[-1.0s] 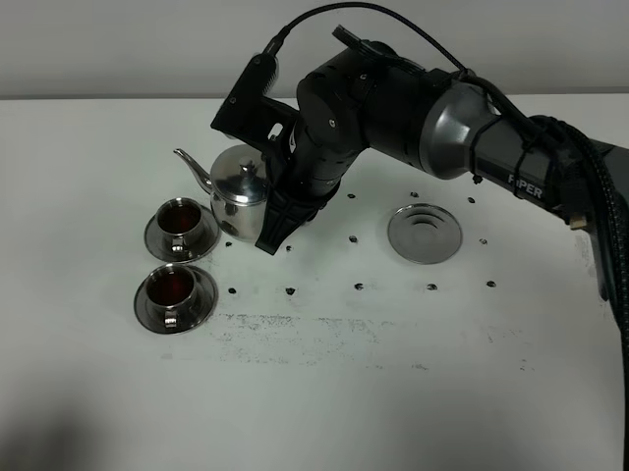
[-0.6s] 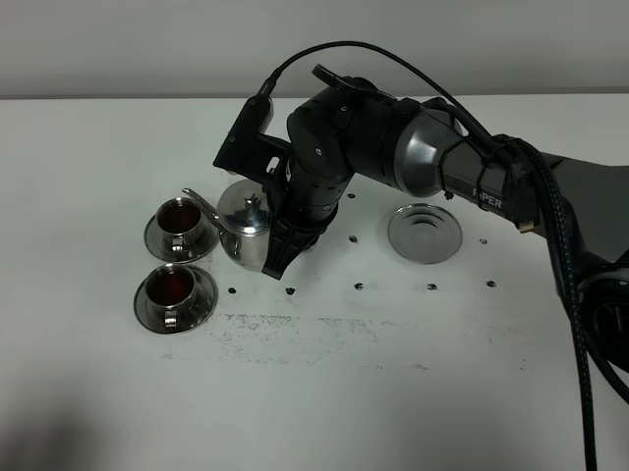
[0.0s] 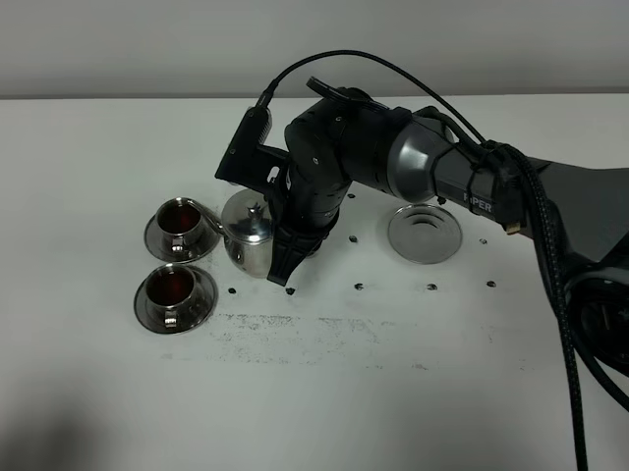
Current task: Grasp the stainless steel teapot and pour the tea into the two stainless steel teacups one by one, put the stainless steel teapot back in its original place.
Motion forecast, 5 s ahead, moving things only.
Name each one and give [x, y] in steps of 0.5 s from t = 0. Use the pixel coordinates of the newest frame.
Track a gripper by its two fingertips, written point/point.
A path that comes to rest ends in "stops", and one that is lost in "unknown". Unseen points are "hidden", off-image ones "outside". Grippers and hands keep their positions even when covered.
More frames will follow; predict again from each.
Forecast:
stainless steel teapot: [253, 234] [343, 209] [403, 195] [430, 198] [434, 206] [433, 211] stops
black robot gripper: [291, 261]/[301, 249] [383, 242]/[392, 231] [434, 230]/[444, 220] [455, 233]/[465, 225] [458, 240]/[468, 232] [457, 244]/[467, 236] [454, 247]/[476, 238] [451, 229]/[482, 222] outside outside outside

